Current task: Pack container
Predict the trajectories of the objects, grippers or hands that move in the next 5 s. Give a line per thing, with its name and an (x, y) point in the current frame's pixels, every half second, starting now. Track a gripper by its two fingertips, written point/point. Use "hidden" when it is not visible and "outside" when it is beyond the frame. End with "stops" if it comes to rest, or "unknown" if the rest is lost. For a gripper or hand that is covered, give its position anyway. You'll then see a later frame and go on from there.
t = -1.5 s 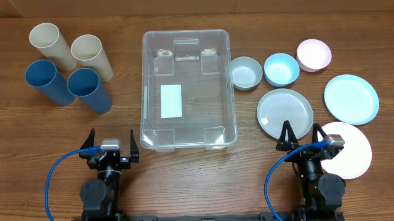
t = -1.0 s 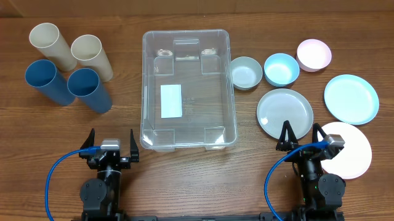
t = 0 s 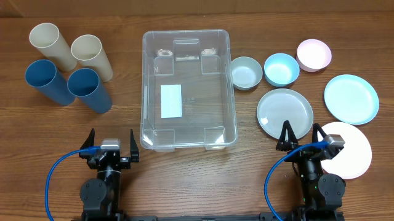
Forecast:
grey plate: (285, 114) (285, 114) (285, 114) (285, 114) (285, 114) (285, 114) (282, 112) (279, 110) (275, 108) (242, 88) (212, 77)
robot's right gripper: (286, 122)/(314, 124) (293, 119)/(322, 125) (309, 88)/(346, 98) (276, 93)/(305, 106) (286, 89)/(316, 99) (297, 104)/(324, 113) (293, 116)/(308, 123) (297, 124)/(297, 124) (300, 119)/(300, 119) (320, 73)/(320, 73) (237, 78)/(237, 78)

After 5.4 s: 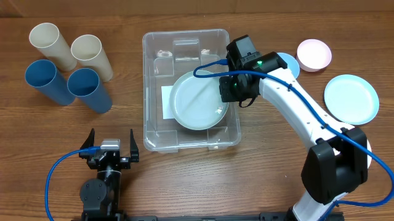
grey plate: (199, 100) (196, 120) (199, 120) (199, 120) (194, 121) stops
light blue plate: (352, 99) (352, 99) (352, 99) (352, 99) (352, 99) (352, 99) (352, 99) (352, 99) (348, 98) (359, 73) (291, 58)
robot's right gripper: (226, 96)/(226, 96) (211, 114)/(225, 111) (209, 98)/(230, 94) (267, 108)/(290, 111) (241, 121)/(263, 122) (282, 90)/(303, 101) (362, 92)/(381, 116) (357, 109)/(372, 128) (361, 119)/(361, 119) (384, 94)/(384, 94) (341, 57)/(341, 57)

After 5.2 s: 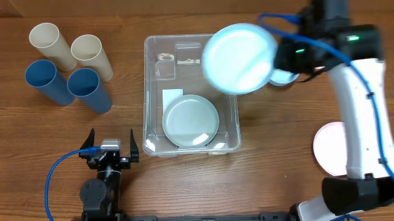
light blue plate: (239, 58) (192, 104) (185, 116) (189, 120) stops
pale pink plate: (342, 150) (342, 150) (342, 150) (342, 150) (342, 150) (342, 150) (342, 150) (342, 150) (342, 150) (346, 126) (346, 99)
robot's right gripper: (272, 62)/(272, 62) (223, 97)/(223, 97) (209, 111)/(209, 111) (216, 110)/(216, 110) (216, 110)/(217, 110) (213, 113)/(222, 111) (304, 68)/(325, 76) (376, 134)/(385, 153) (355, 161)/(362, 179) (354, 170)/(354, 170) (359, 121)/(359, 121)

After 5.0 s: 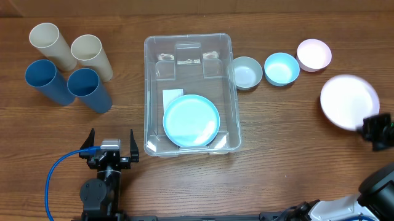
pale pink plate: (350, 103) (291, 60) (214, 94) (191, 113) (191, 118) stops
pale pink bowl: (314, 55) hidden (314, 55) (314, 55) hidden hidden (313, 55) (310, 57) (275, 46) (218, 28) (205, 54)
robot's right gripper: (358, 126)/(358, 126) (300, 72)/(300, 72) (224, 94)/(224, 94) (216, 109)/(216, 109) (213, 111)/(221, 109) (301, 30)/(319, 40) (311, 56)/(322, 67) (320, 69)/(320, 69) (341, 35)/(341, 35) (231, 32)/(232, 32) (223, 52)/(223, 52)

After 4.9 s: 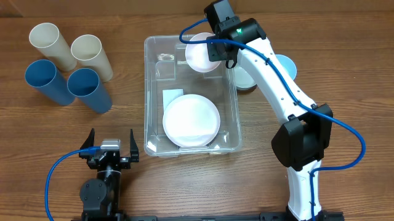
pale pink bowl: (204, 53) (206, 62) (207, 64) (208, 67) stops
light blue bowl: (279, 71) (280, 71) (280, 71) (280, 71) (280, 71) (282, 73) (283, 75) (285, 76) (288, 79) (291, 74) (294, 64)
robot's right gripper: (223, 51)/(223, 51) (223, 59)/(223, 59) (219, 60)/(225, 58) (252, 36)/(263, 39) (306, 69)/(313, 75) (286, 77)/(292, 81) (287, 77)/(296, 83) (289, 79)/(298, 84) (288, 86)/(295, 90) (295, 83)/(307, 89) (295, 93)/(295, 94)

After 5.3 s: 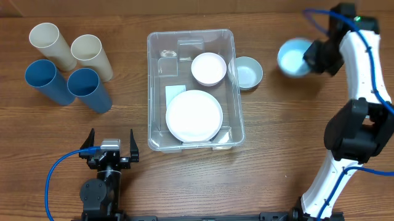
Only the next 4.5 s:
light blue bowl: (296, 58) (240, 64) (210, 67) (210, 67) (210, 68) (211, 68) stops
robot's right gripper: (310, 69)/(310, 69) (234, 41)/(237, 41) (224, 49)/(233, 49) (201, 53)/(209, 51) (184, 69)/(191, 67) (184, 63)/(192, 60) (194, 57)/(202, 55) (197, 57)/(205, 54) (196, 62)/(204, 60) (198, 74)/(205, 71)

